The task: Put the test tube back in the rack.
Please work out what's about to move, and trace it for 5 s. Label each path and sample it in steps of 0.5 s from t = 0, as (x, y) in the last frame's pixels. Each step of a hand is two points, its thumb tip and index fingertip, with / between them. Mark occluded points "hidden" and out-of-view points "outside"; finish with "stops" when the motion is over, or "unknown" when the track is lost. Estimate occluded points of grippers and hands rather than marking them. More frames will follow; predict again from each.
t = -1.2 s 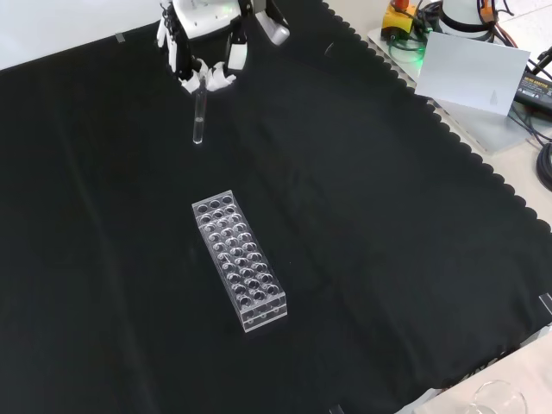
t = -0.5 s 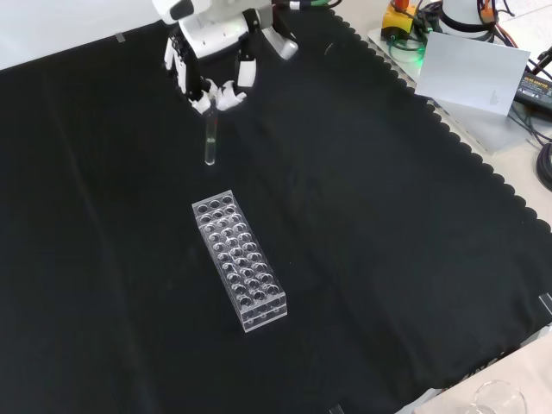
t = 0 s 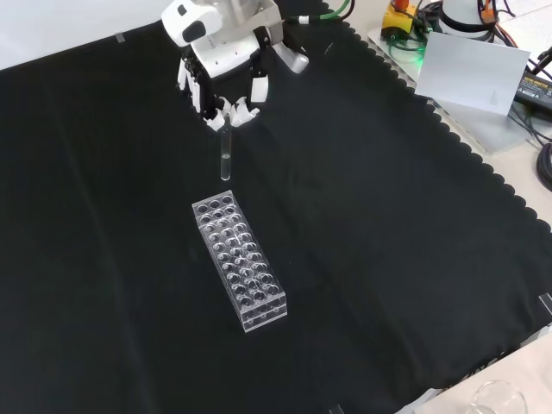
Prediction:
clear glass test tube: (226, 147) (228, 157) (231, 164) (233, 171) (234, 174) (234, 177) (231, 180) (226, 184) (228, 197) (230, 202) (231, 201)
white and black robot hand: (233, 121)/(221, 124) (233, 131)/(221, 135) (235, 139)/(223, 143) (237, 147)/(226, 152) (238, 151)/(226, 156) (237, 154)/(225, 159) (234, 158)/(223, 163) (229, 163)/(218, 168) (229, 177)/(219, 182) (233, 181)/(223, 186) (235, 180)/(224, 185)

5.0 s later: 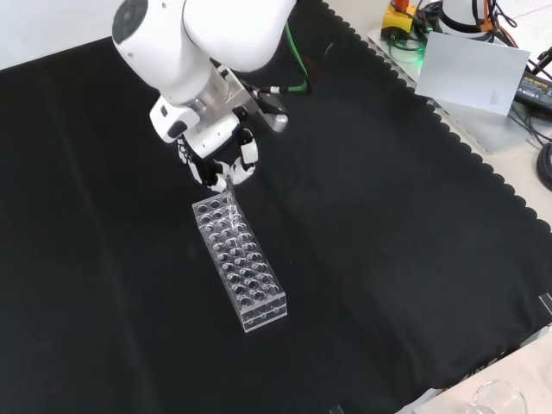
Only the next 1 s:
white and black robot hand: (235, 180)/(224, 185) (242, 191)/(233, 198) (253, 198)/(191, 206)

